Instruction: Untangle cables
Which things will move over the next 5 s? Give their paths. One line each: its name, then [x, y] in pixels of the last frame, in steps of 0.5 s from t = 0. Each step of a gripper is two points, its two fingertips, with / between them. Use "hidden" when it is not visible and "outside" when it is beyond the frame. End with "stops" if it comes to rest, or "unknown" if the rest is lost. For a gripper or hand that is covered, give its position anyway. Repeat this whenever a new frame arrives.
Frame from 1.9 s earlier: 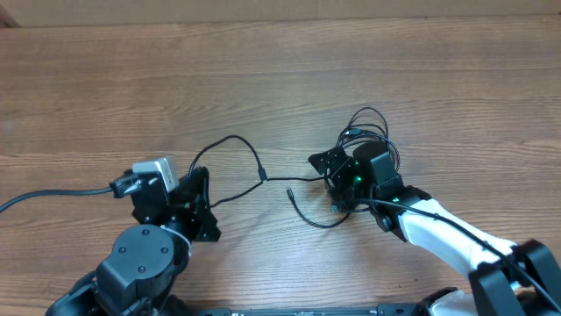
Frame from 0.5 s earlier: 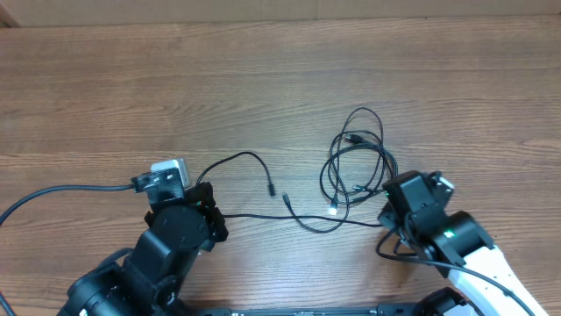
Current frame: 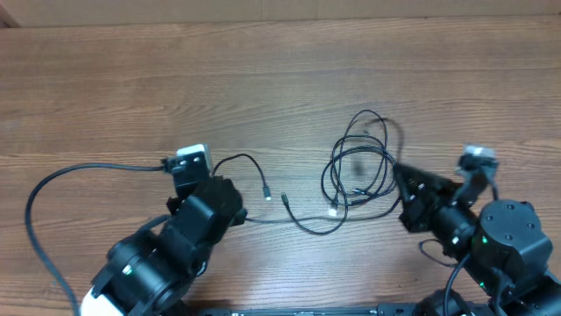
short black cable: [307, 191] [293, 211] [276, 219] [274, 230] [283, 231] [292, 229] [295, 230] [297, 230] [299, 226] [305, 221] [327, 209]
robot's left gripper: [221, 179]/[221, 179] [231, 175]/[231, 175] [245, 178]/[245, 178] [252, 184]/[253, 184] [260, 187]/[261, 185] [262, 188]/[262, 187] [263, 187]/[264, 184] [266, 182]/[266, 182] [266, 181]/[267, 180] [234, 226]/[252, 181] [188, 260]/[212, 214]
robot's right gripper: [392, 171]/[392, 171] [341, 199]/[341, 199] [295, 203]/[295, 203] [279, 200]/[279, 200] [276, 207]/[277, 206] [277, 208]/[281, 205] [278, 207]/[283, 203] [274, 212]/[280, 208] [278, 208]/[278, 208] [284, 202]/[284, 202] [308, 192]/[308, 192]

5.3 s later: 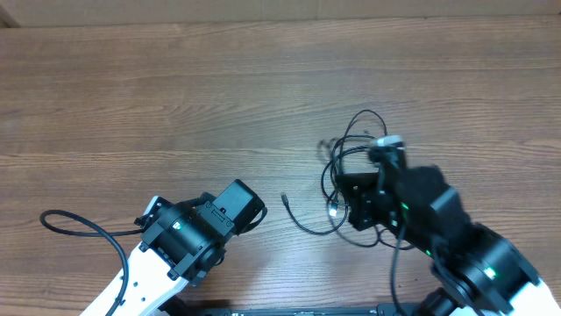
short black cable: [356, 198] [479, 190] [532, 184] [540, 180] [547, 177] stops
robot's right gripper: [343, 177]/[343, 177] [497, 148]/[497, 148] outside outside outside outside [559, 35]/outside [358, 110]/[389, 130] [336, 140]/[360, 148] [326, 148]/[338, 152] [330, 153]/[333, 154]

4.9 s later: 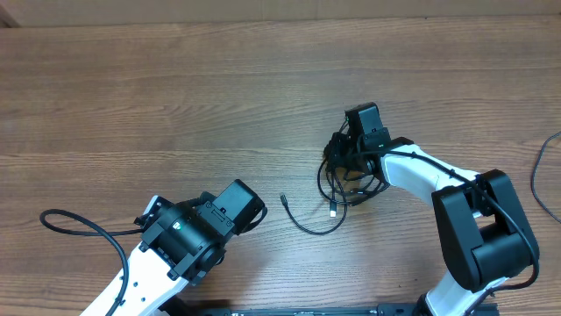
black cable with silver USB plug: [354, 172] [354, 173] [344, 171] [338, 174] [346, 189] [343, 193] [339, 207] [339, 212] [335, 213] [326, 180] [300, 161]
thin black cable: [344, 177] [344, 177] [338, 171] [336, 171] [344, 186] [342, 191] [339, 203] [339, 209] [332, 210] [313, 169] [271, 137]
robot's left gripper: [187, 259]/[211, 213] [187, 259]/[211, 213] [187, 259]/[211, 213] [187, 259]/[211, 213] [195, 255]/[218, 209] [230, 226]/[268, 196] [265, 183]/[307, 172] [325, 180]/[363, 178] [354, 196]/[354, 196] [301, 136]/[301, 136] [276, 127]/[276, 127]
robot's right gripper: [328, 151]/[333, 153] [335, 154]/[335, 154] [346, 147]/[346, 147] [365, 158]/[365, 158] [361, 171]/[361, 171] [358, 178]/[358, 178] [366, 188]/[366, 188] [367, 189]/[367, 189] [367, 192]/[367, 192] [381, 192]/[381, 192] [365, 191]/[386, 190]

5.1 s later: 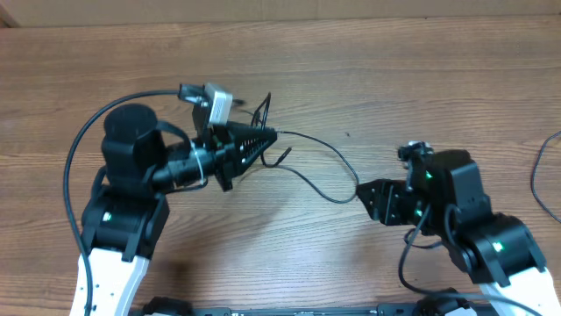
black cable with silver USB plug: [294, 158] [273, 173] [272, 174] [270, 176] [271, 177] [278, 179] [337, 170] [394, 200] [379, 220] [312, 199] [354, 169]
thin black cable: [261, 132] [259, 141] [261, 141] [265, 146] [266, 150] [279, 148] [318, 140] [393, 188] [411, 212] [373, 223] [362, 214]
robot's left gripper: [275, 134]/[275, 135] [275, 135]/[275, 135] [280, 152]/[280, 152] [281, 161]/[281, 162] [282, 172]/[282, 172] [283, 180]/[283, 182] [288, 159]/[288, 159] [266, 159]/[288, 157] [264, 171]/[290, 162] [262, 180]/[291, 170] [255, 182]/[286, 172]
robot's right gripper: [360, 191]/[382, 191] [317, 194]/[337, 191] [305, 199]/[317, 178] [271, 169]/[286, 144] [259, 150]/[273, 133] [274, 127]/[274, 127] [428, 76]/[428, 76] [377, 99]/[377, 99] [364, 97]/[364, 97] [227, 115]/[227, 115] [354, 15]/[354, 15]

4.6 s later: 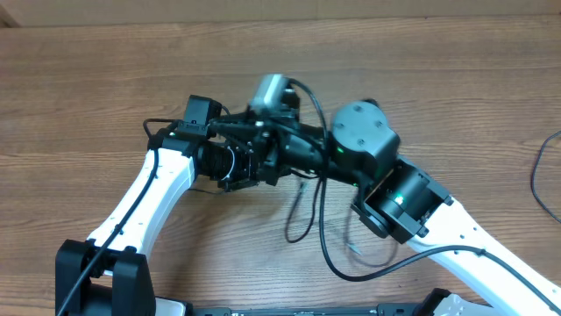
black cable with silver USB plug: [296, 193] [368, 162] [396, 161] [421, 152] [444, 131] [467, 111] [484, 100] [491, 105] [490, 110] [483, 116] [477, 121]
thin black cable: [364, 225] [362, 212] stops
robot's left gripper: [260, 181]/[290, 171] [252, 182]/[284, 172] [242, 180]/[277, 172] stops
robot's right gripper: [218, 120]/[218, 120] [415, 9]/[415, 9] [523, 5]/[523, 5] outside outside [539, 49]/[539, 49] [512, 77]/[556, 91] [525, 65]/outside [490, 114]/[535, 134] [472, 134]/[513, 151] [472, 142]/[510, 163]

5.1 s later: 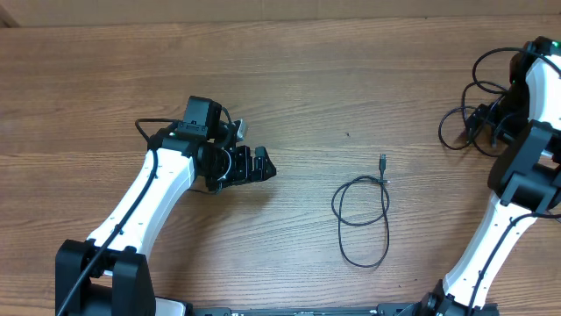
black cable with silver USB plug: [476, 122] [485, 115] [491, 108] [473, 100] [447, 84] [453, 88] [455, 87] [460, 85] [457, 109] [461, 116] [461, 116]
robot's right gripper: [473, 142]/[512, 163] [537, 134]/outside [520, 129]/outside [434, 64]/[477, 74] [476, 108]/[523, 112] [479, 92]/[519, 109] [497, 76]/[539, 97] [483, 99]/[526, 116] [528, 138]/outside [457, 99]/[495, 122] [454, 102]/[496, 128]

